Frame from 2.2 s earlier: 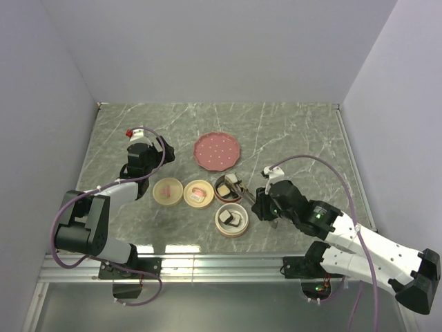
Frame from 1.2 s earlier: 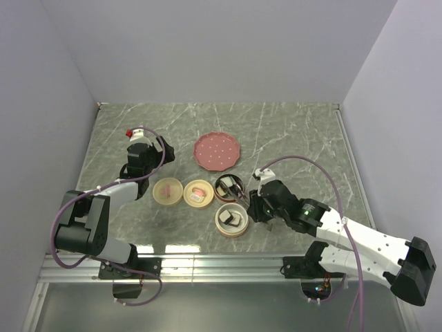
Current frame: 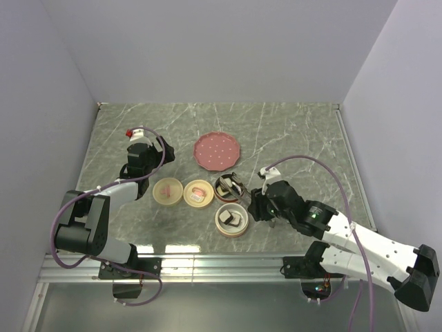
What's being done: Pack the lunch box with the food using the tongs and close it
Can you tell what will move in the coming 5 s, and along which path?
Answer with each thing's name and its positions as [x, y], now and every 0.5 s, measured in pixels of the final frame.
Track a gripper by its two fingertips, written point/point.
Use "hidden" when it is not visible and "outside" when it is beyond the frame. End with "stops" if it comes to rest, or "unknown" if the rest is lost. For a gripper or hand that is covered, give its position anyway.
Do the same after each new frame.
metal tongs: [247, 199] [257, 175] [267, 153] [270, 158] [268, 156] [268, 161] stops
robot's left gripper: [153, 155]/[172, 148] [153, 155]/[173, 148] [153, 154]/[172, 148] [153, 154]/[172, 147] [153, 153]/[172, 147] [153, 153]/[172, 147] [153, 153]/[172, 147] [155, 158]/[174, 151] [156, 171]/[175, 164] [159, 184]/[176, 176] [163, 185]/[171, 182]
robot's right gripper: [248, 209]/[258, 205] [247, 192]/[258, 188] [264, 161]/[274, 161] [267, 166]/[275, 167] [265, 164]/[273, 166] [262, 169]/[273, 171] [260, 169]/[276, 171] [264, 163]/[280, 166] stops

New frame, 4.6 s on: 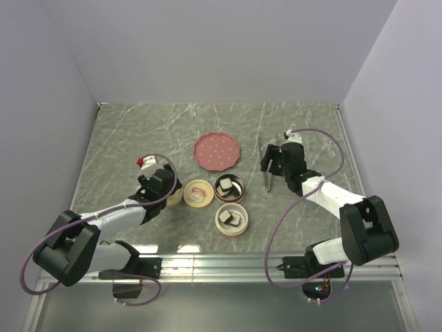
cream lid with pink handle: [168, 192] [168, 192] [171, 190] [178, 174] [208, 163] [227, 170] [230, 178] [232, 182] [233, 184] stops
robot's left gripper: [159, 184]/[175, 177] [166, 185]/[170, 183] [167, 182]/[168, 182] [169, 165]/[169, 165] [204, 154]/[205, 154] [229, 162]/[230, 162] [232, 171]/[232, 171] [235, 174]/[235, 175] [234, 175]/[234, 176] [233, 179]/[233, 179] [234, 180]/[235, 180]
robot's right gripper: [262, 162]/[278, 165] [262, 163]/[278, 166] [263, 164]/[278, 166] [263, 165]/[279, 168] [276, 159]/[292, 163] [284, 162]/[300, 167] stops

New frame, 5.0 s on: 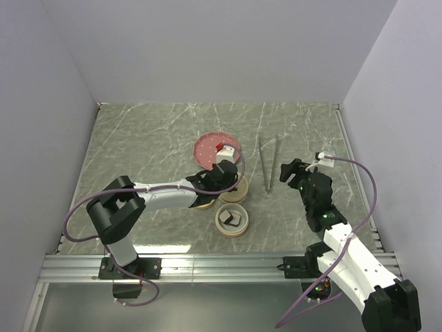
red-rimmed metal lunch container: [233, 190] [241, 187] [242, 181] stops
cream lid with pink handle: [233, 187] [242, 183] [243, 176] [242, 173] stops
robot's left gripper: [234, 180]/[234, 180] [242, 175]/[243, 175] [243, 168]/[243, 168] [237, 163]/[244, 165] [232, 164]/[246, 166] [225, 164]/[240, 167] [205, 167]/[220, 166] [195, 190]/[213, 187] [194, 189]/[212, 185] [196, 189]/[214, 185] [195, 183]/[206, 180]

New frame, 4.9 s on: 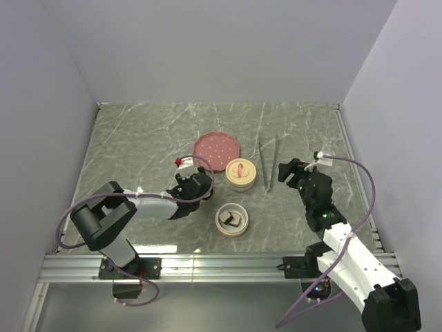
cream lid with pink handle and white label: [199, 188] [199, 188] [197, 187] [197, 184] [212, 191] [226, 203] [229, 213] [233, 218] stops
robot's left gripper: [194, 183]/[207, 180] [198, 183]/[205, 181] [198, 183]/[198, 183] [201, 182]/[201, 182] [215, 179]/[215, 179] [230, 202]/[230, 202] [234, 212]/[234, 212] [241, 218]/[241, 218] [243, 219]/[243, 219] [239, 219]/[239, 219] [236, 218]/[240, 220]
robot's right gripper: [280, 164]/[297, 167] [280, 164]/[296, 168] [281, 164]/[297, 168] [276, 164]/[291, 166] [265, 167]/[279, 165] [270, 166]/[284, 165] [271, 167]/[285, 166] stops

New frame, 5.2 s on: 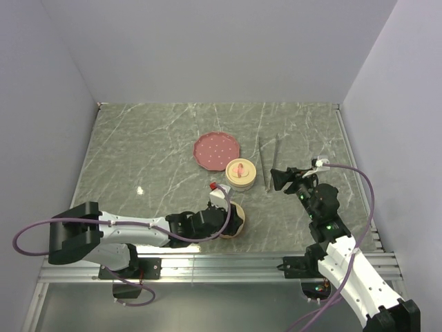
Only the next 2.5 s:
robot's left gripper: [232, 216]/[242, 220] [228, 213]/[238, 217] [218, 200]/[229, 204] [179, 163]/[190, 161] [148, 146]/[162, 141] [144, 142]/[161, 136]
robot's right gripper: [272, 169]/[287, 168] [272, 169]/[286, 168] [272, 169]/[287, 168] [271, 170]/[286, 170] [278, 160]/[294, 161] [282, 152]/[299, 155]

